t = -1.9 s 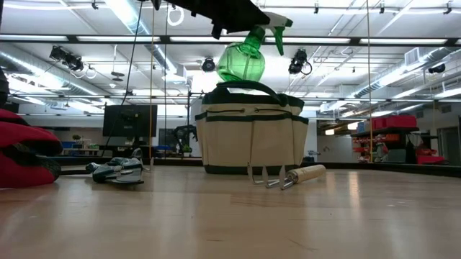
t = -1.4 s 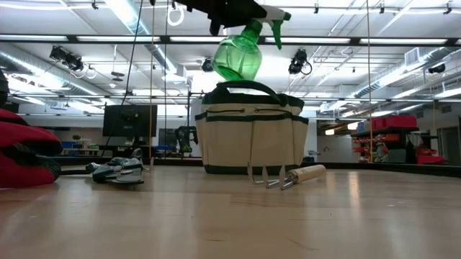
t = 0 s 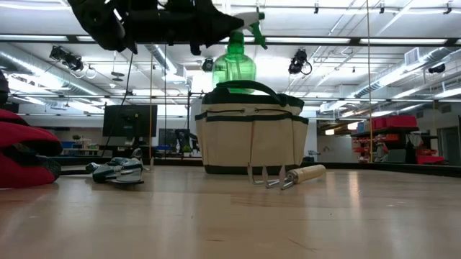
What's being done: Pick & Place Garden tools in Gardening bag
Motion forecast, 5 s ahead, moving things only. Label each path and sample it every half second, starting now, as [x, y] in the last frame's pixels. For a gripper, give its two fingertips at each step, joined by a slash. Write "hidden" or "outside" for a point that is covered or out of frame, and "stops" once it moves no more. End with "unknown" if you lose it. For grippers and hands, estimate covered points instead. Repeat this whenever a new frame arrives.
green spray bottle: [236, 61] [236, 76] [233, 83] [238, 121] hidden hidden hidden hidden hidden hidden hidden
robot's left gripper: [241, 27]/[244, 22] [245, 41]/[247, 38] [244, 49]/[247, 46] [243, 55]/[247, 51] [240, 59]/[247, 53] [233, 45]/[238, 39] [221, 26]/[223, 21] [220, 25]/[222, 19] [217, 22]/[219, 17] [215, 25]/[217, 19] [215, 25]/[216, 20]
robot's right gripper: outside outside outside outside outside outside outside outside [328, 9]/[319, 18] [334, 63]/[324, 68] [334, 69]/[325, 75]

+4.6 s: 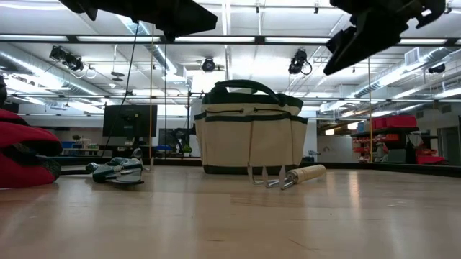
robot's right gripper: [334, 68]/[325, 73] [334, 68]/[324, 75] [329, 64]/[315, 77] [327, 90]/[307, 100] [324, 125]/[303, 129] [328, 152]/[304, 150] [325, 152]/[302, 149] [324, 139]/[301, 136] [332, 168]/[306, 163] [331, 175]/[306, 169] [328, 178]/[308, 173]

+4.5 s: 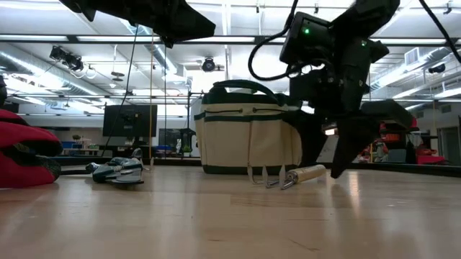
wooden-handled hand rake: [292, 176] [289, 175] [285, 175] [282, 174] [273, 139] [268, 91] [271, 31] [277, 1] hidden hidden hidden
robot's left gripper: [214, 33]/[215, 27] [213, 33]/[214, 28] [213, 34]/[214, 28] [213, 34]/[214, 28] [213, 33]/[214, 28] [213, 33]/[214, 28] [213, 33]/[214, 28] [216, 22]/[217, 15] [218, 5]/outside outside outside
robot's right gripper: [331, 175]/[306, 169] [328, 178]/[308, 173] [323, 177]/[314, 175] [324, 177]/[318, 176] [320, 162]/[315, 161] [306, 109]/[302, 109] [297, 50]/[294, 51] outside outside stops

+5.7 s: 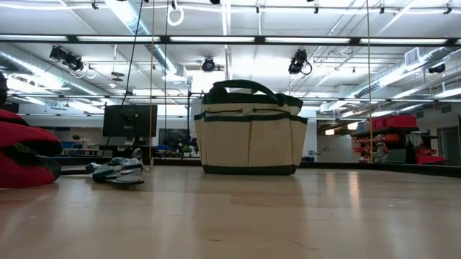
wooden-handled hand rake: hidden hidden hidden hidden hidden hidden hidden hidden [272, 3] [269, 20] [273, 45]
robot's left gripper: outside outside outside outside outside outside outside outside outside [274, 30]/[276, 27] [276, 58]/[279, 55]

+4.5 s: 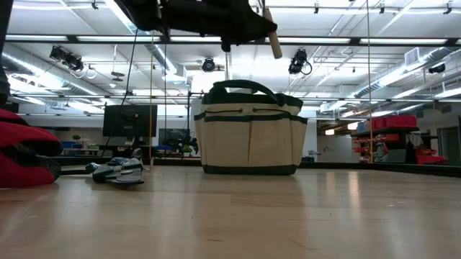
wooden-handled hand rake: [269, 20] [273, 45] [276, 64] [278, 58] [281, 53] [278, 56] [271, 64] [267, 70] [262, 78] [257, 86] [258, 86]
robot's left gripper: [274, 30]/[276, 27] [276, 58]/[279, 55] [278, 75]/[281, 73] [278, 76]/[281, 74] [282, 63]/[285, 61] [279, 64]/[281, 63] [269, 70]/[270, 73] [272, 67]/[270, 72] [264, 69]/[260, 75] [262, 74]/[257, 80] [269, 69]/[263, 75]

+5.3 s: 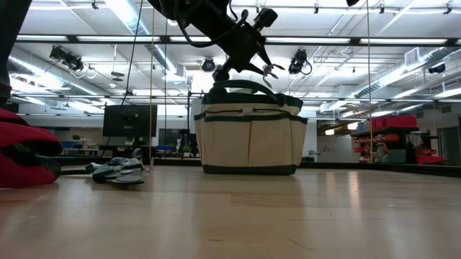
robot's left gripper: [272, 66]/[267, 72] [275, 72]/[270, 79] [274, 71]/[269, 78] [276, 68]/[267, 81] [277, 65]/[268, 78] [280, 42]/[279, 56] [272, 14]/[275, 21] outside outside outside outside
robot's right gripper: outside outside outside outside outside outside outside [306, 16]/[307, 21] [282, 42]/[288, 50] [270, 77]/[278, 84] [262, 94]/[270, 102]

